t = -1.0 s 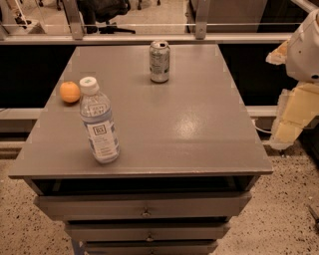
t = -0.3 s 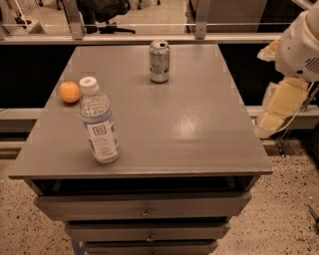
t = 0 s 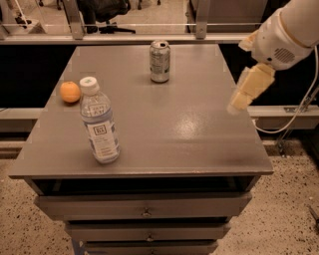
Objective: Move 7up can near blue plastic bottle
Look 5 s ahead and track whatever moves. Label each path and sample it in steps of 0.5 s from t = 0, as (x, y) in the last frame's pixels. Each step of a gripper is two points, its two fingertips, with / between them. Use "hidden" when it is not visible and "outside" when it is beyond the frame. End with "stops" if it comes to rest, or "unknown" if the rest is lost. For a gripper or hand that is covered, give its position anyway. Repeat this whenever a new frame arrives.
silver 7up can: (159, 62) (159, 62) (159, 62) (159, 62) (159, 62) (158, 62) (161, 59) (167, 60) (171, 74) (169, 92) (162, 106)
robot gripper: (231, 111)/(240, 45) (201, 86)/(219, 34) (175, 71)/(199, 32) (161, 69)/(186, 36) (148, 67)/(172, 39) (141, 66)/(157, 48) (147, 60)/(155, 48) (154, 63)/(160, 47) (159, 81)/(162, 58) (159, 104)/(156, 78) (153, 119)/(146, 92)

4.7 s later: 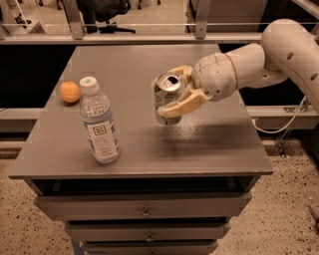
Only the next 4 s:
silver 7up can: (168, 99) (159, 110) (149, 122) (142, 126) (137, 128) (132, 131) stops
robot gripper: (159, 112)/(154, 84) (150, 123)/(143, 95) (140, 134)/(132, 107) (131, 137)/(126, 111) (123, 139)/(123, 112) (120, 144)/(118, 114) (138, 140)/(136, 101) (167, 132)/(166, 82) (196, 125)/(196, 63)

